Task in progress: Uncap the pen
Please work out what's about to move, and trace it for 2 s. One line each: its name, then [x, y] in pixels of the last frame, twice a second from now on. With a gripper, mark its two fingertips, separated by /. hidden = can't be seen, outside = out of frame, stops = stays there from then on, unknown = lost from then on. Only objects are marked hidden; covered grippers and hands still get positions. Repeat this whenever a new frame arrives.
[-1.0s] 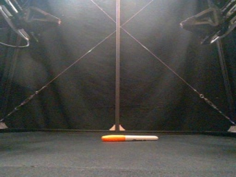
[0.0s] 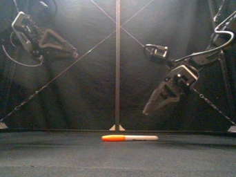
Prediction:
marker with orange cap: [130, 138] [125, 127] [120, 116] [116, 108] [114, 103]
left gripper: [76, 53]/[76, 56] [85, 64]/[85, 69] [95, 75]/[94, 82] [100, 87]/[99, 94] [100, 101]/[100, 104]
right gripper: [144, 112]/[146, 114] [139, 112]/[141, 113] [133, 111]/[135, 112] [129, 109]/[131, 110] [128, 105]/[129, 106]

